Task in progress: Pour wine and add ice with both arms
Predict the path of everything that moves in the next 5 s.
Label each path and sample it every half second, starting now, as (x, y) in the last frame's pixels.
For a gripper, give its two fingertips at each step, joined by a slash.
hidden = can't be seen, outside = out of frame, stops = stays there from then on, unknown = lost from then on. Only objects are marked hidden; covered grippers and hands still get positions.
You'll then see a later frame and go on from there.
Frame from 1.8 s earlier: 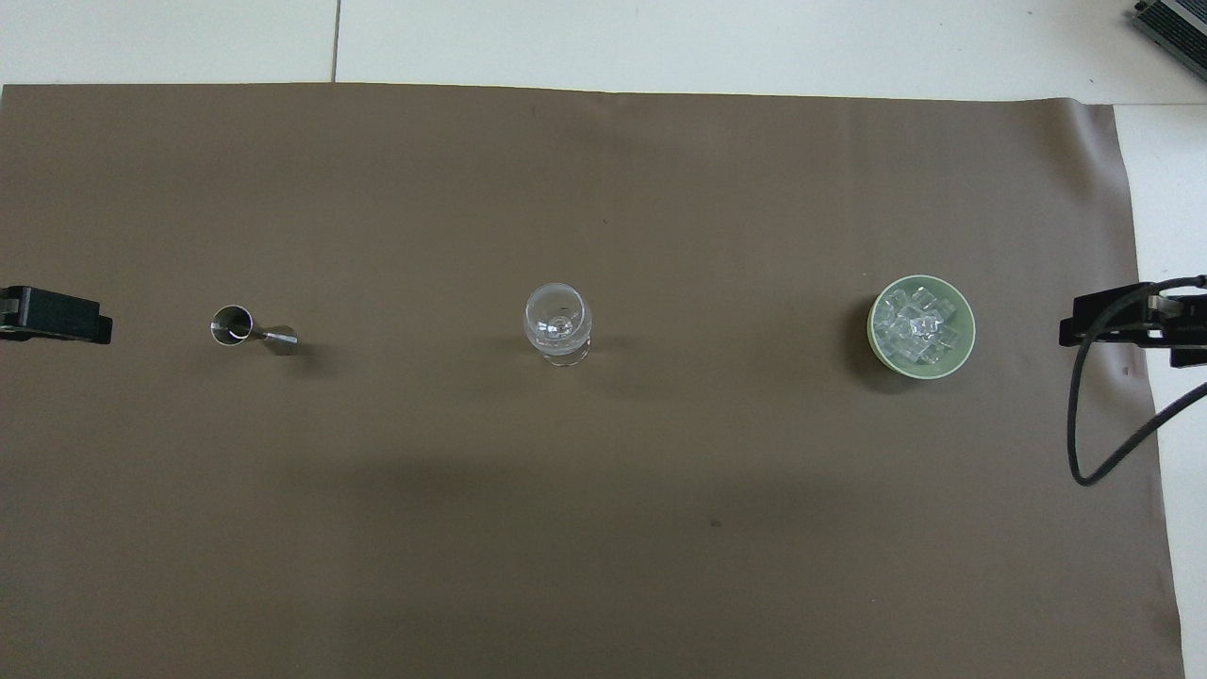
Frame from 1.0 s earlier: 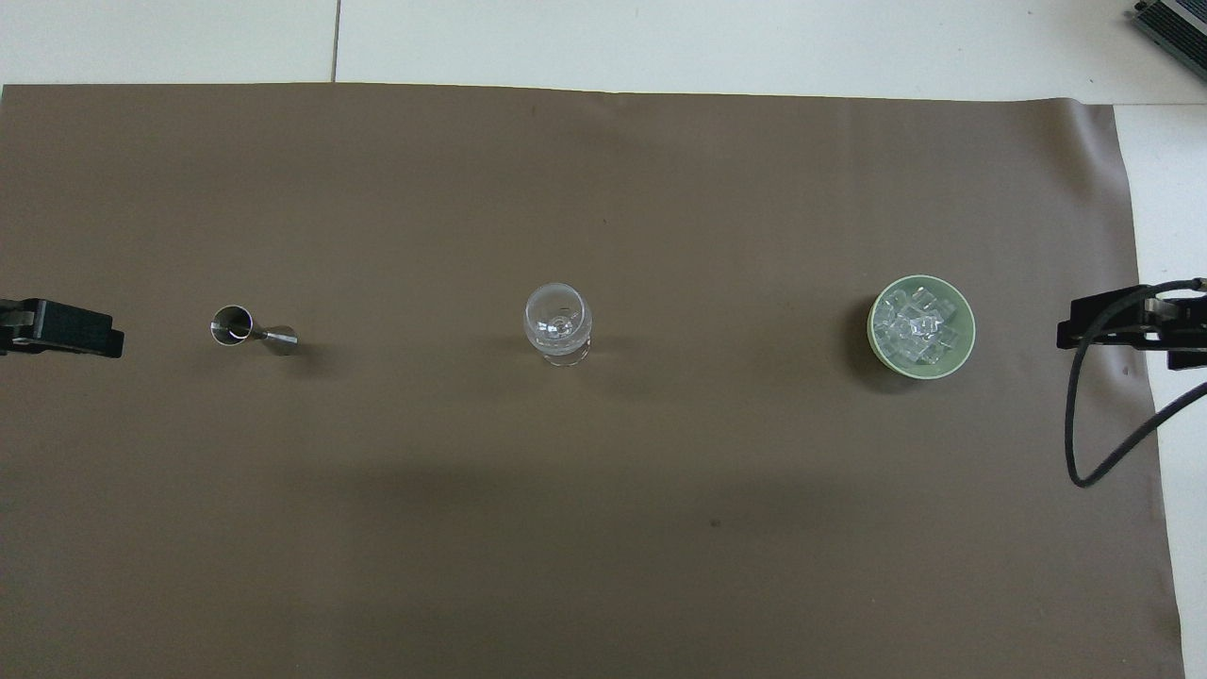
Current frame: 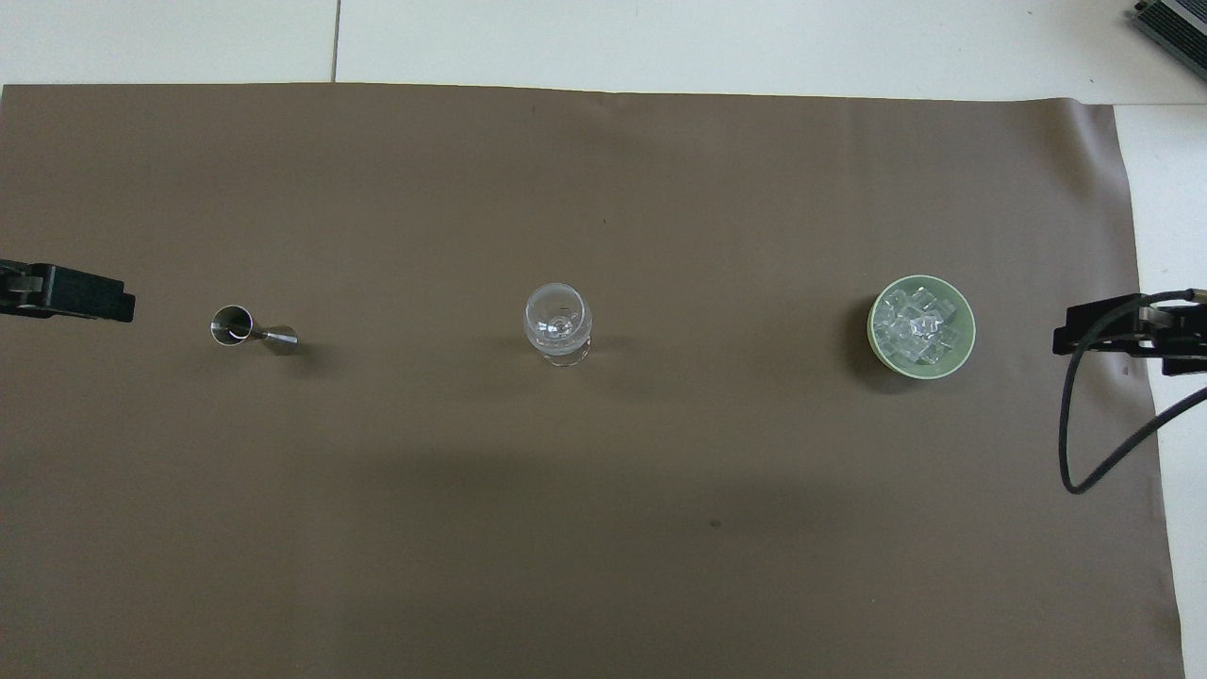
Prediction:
robot's left gripper: (121, 307)/(11, 300) (133, 300)/(25, 292) (145, 311)/(40, 303) (146, 316)/(42, 308) (147, 315)/(43, 307) (119, 292)/(12, 285) (72, 256)/outside (103, 214)/(25, 260) (119, 202)/(66, 274) (119, 204)/(87, 286) (135, 232)/(118, 314)

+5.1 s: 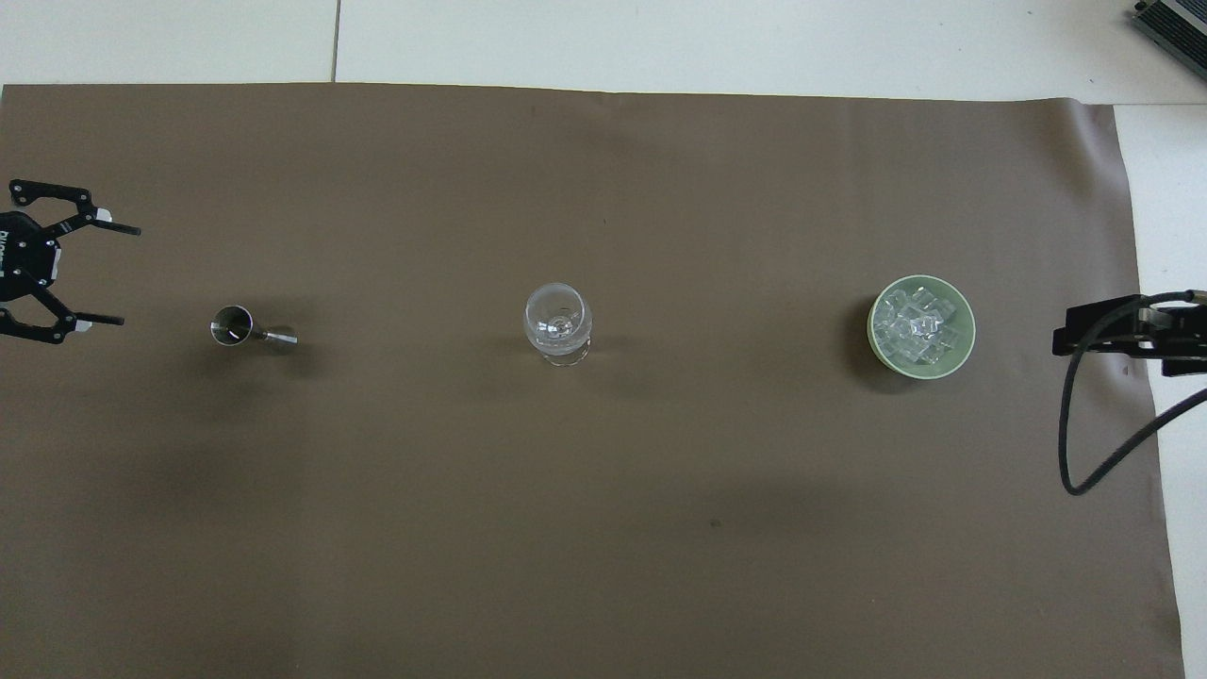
robot's left gripper: (137, 237)/(122, 318) (166, 266)/(161, 343) (199, 286)/(198, 359) (216, 301)/(220, 370) (237, 313)/(247, 378) (242, 312)/(257, 376) (244, 310)/(261, 374) (246, 305)/(265, 368) (254, 309)/(268, 354) (260, 321)/(266, 339) (259, 323)/(263, 337)

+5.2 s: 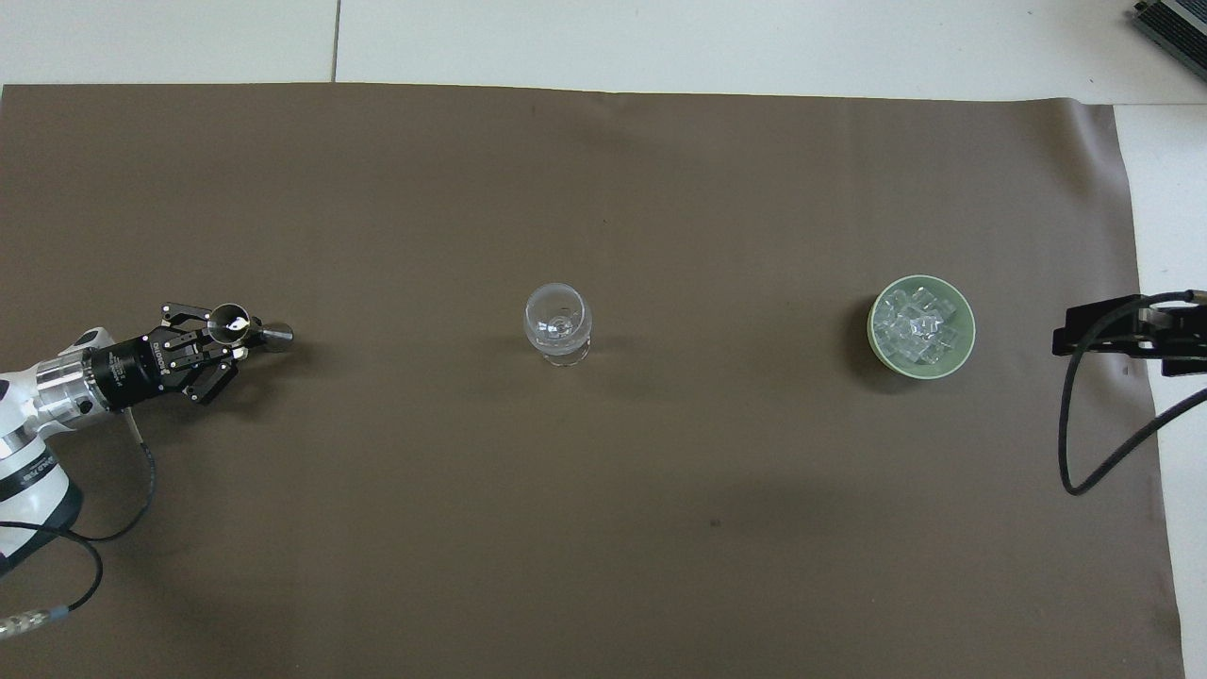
steel jigger: (247, 328) (236, 315) (266, 298) (315, 272) (355, 250) (393, 245) (446, 245) (496, 257) (493, 262) (506, 266) (517, 264)
robot's left gripper: (257, 322)/(262, 336) (247, 310)/(252, 324) (281, 291)/(284, 306) (328, 266)/(332, 282) (364, 246)/(369, 263) (404, 239)/(409, 257) (446, 238)/(451, 256) (486, 251)/(491, 269) (481, 249)/(485, 267) (493, 248)/(496, 266) (502, 243)/(504, 260)

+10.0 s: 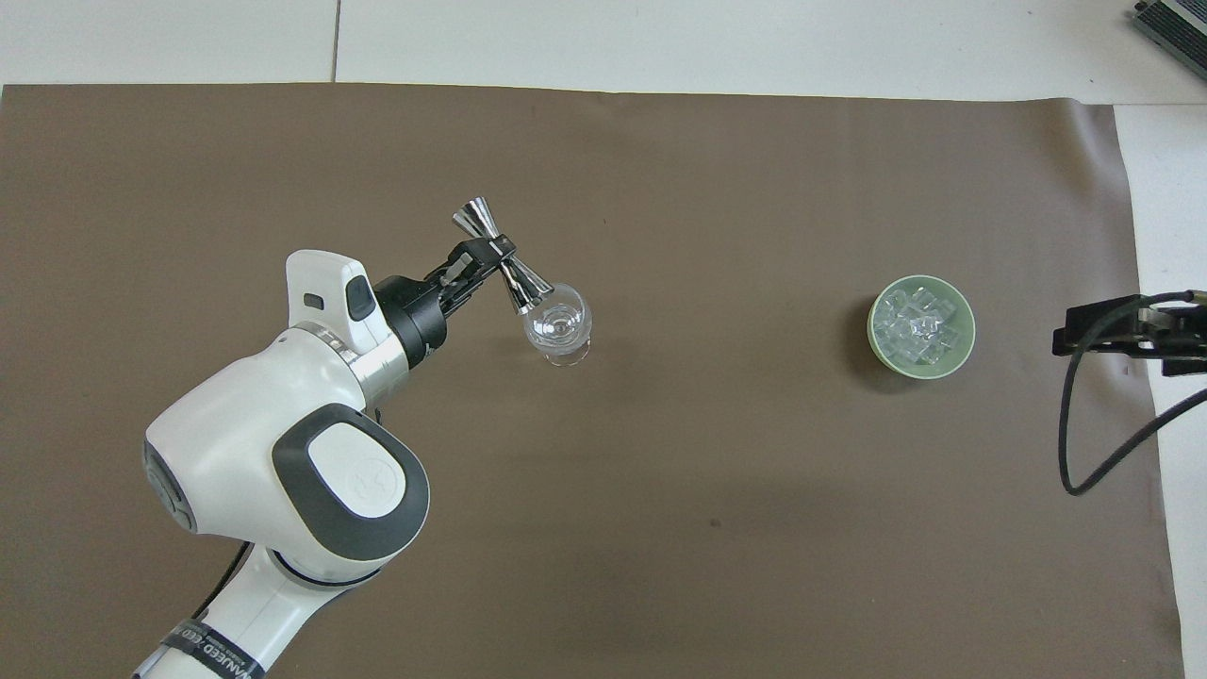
steel jigger: (504, 257) (462, 244) (430, 240) (389, 243) (345, 255) (285, 260) (230, 252) (201, 251) (210, 262) (227, 276) (236, 285)
robot's left gripper: (504, 240)/(497, 250) (449, 224)/(447, 237) (427, 222)/(427, 238) (374, 220)/(377, 237) (337, 236)/(342, 254) (282, 265)/(287, 282) (230, 255)/(237, 269) (207, 244)/(215, 255) (222, 259)/(229, 270) (239, 274)/(246, 286) (244, 280)/(251, 291)
robot's right gripper: (1164, 362)/(1061, 343) (1164, 362)/(1061, 343) (1164, 363)/(1061, 344) (1163, 367)/(1060, 348) (1155, 361)/(1052, 343) (1126, 368)/(1028, 352) (1099, 373)/(1001, 362) (1057, 352)/(967, 356) (1052, 347)/(965, 356) (1058, 354)/(970, 356) (1046, 336)/(961, 335)

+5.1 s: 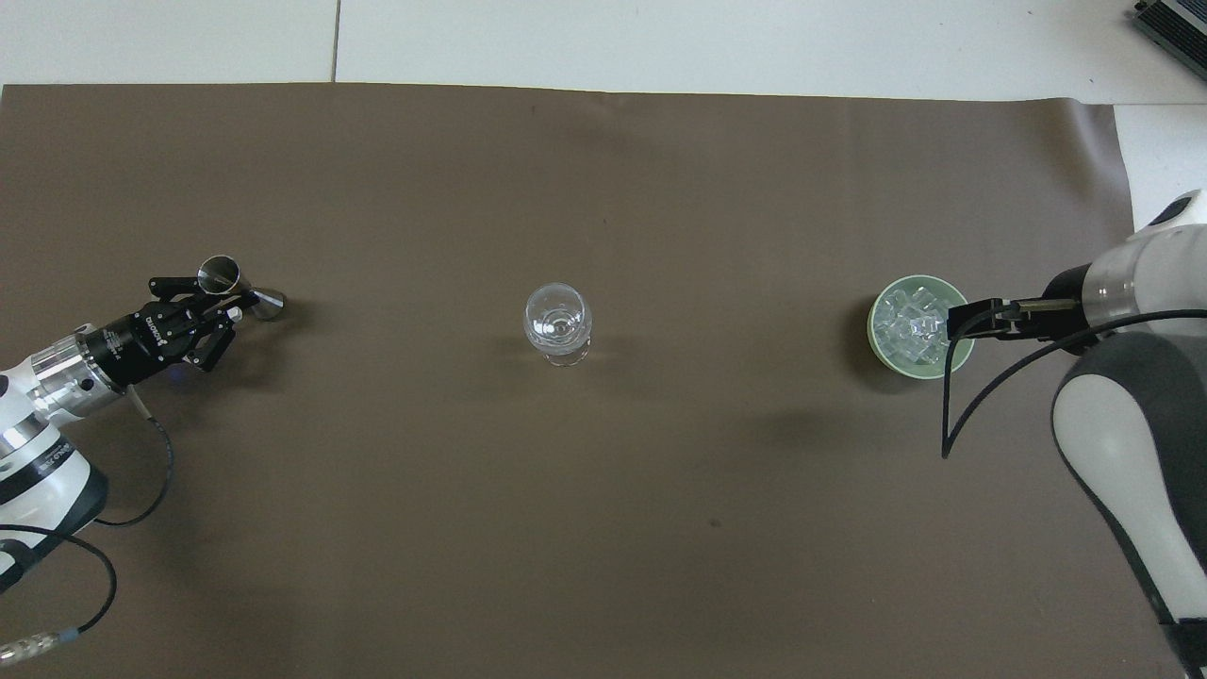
clear ice cube: (909, 336) (909, 336) (909, 336) (909, 336) (909, 336) (909, 336) (909, 336) (920, 328) (945, 311) hidden hidden
robot's left gripper: (246, 282)/(253, 294) (247, 283)/(255, 297) (229, 275)/(258, 329) (229, 292)/(248, 355) (188, 298)/(191, 366) (152, 276)/(130, 342) (129, 237)/(73, 292) (54, 212)/outside (51, 272)/outside (94, 311)/outside (93, 319)/outside
robot's right gripper: (1037, 330)/(954, 329) (1010, 291)/(932, 298) (978, 299)/(908, 314) (951, 309)/(903, 323) (947, 318)/(903, 330) (941, 321)/(909, 330) (933, 325)/(915, 330) (942, 325)/(923, 330) (985, 305)/(962, 307) (947, 293)/(922, 292) (833, 300)/(808, 294)

